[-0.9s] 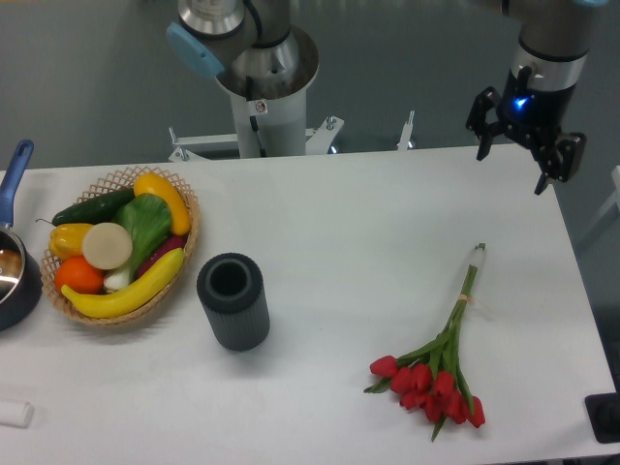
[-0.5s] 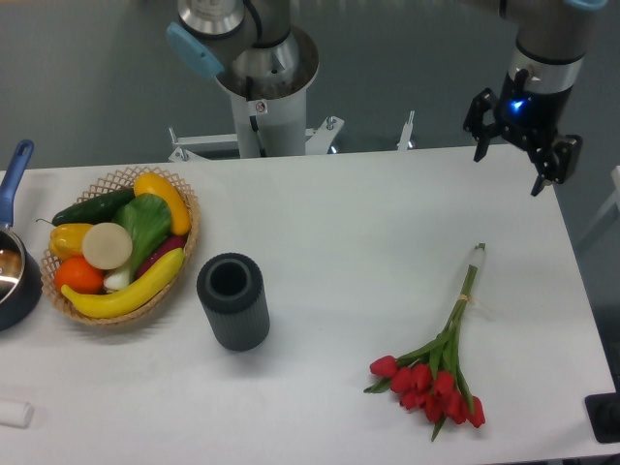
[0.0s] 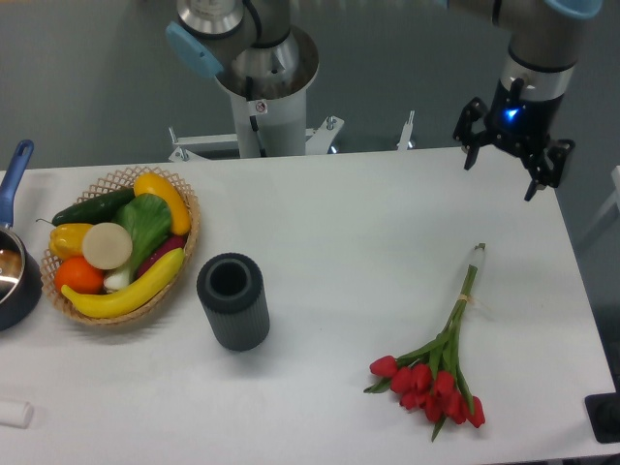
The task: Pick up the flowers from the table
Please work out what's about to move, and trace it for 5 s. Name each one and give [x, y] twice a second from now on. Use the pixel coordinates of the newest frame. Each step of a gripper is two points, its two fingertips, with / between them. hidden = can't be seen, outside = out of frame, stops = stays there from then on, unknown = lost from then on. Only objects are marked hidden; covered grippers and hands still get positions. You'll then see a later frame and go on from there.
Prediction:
gripper: [527, 194]/[471, 166] [500, 226]/[444, 204] [491, 279]/[434, 263] [494, 306]/[440, 289] [478, 335]/[427, 315] [471, 338]/[423, 314] [467, 340]/[420, 316] [459, 338]/[430, 323] [455, 335]/[439, 327] [466, 332]/[450, 325] [475, 323]/[455, 317]

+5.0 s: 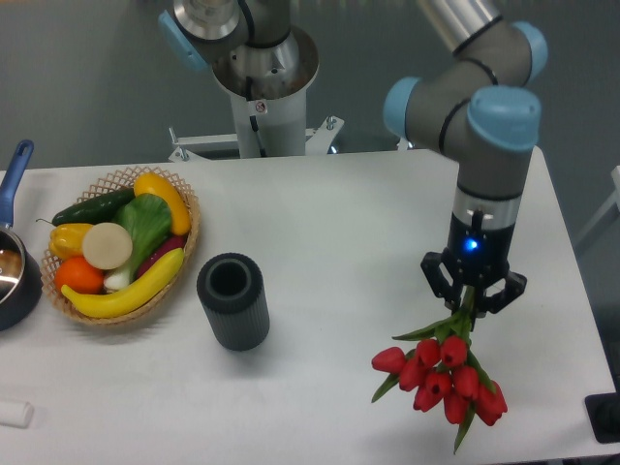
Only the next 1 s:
bouquet of red tulips: [449, 355] [469, 318] [482, 296]
gripper: [475, 323]/[455, 317] [476, 286]/[452, 281] [484, 271]/[459, 264]

